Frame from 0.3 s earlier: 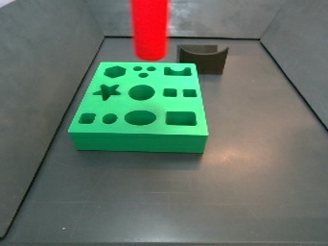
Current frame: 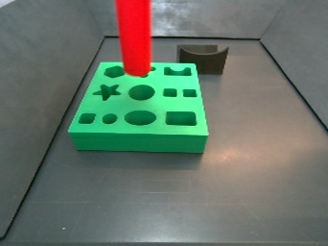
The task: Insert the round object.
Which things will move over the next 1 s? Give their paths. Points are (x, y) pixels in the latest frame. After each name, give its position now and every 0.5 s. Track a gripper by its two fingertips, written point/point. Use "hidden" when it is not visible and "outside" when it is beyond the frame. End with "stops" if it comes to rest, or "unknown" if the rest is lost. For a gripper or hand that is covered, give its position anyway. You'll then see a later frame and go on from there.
red cylinder: (134, 30) (128, 41) (138, 54)
robot gripper: outside (106, 17)/(144, 17) (119, 35)/(154, 35)

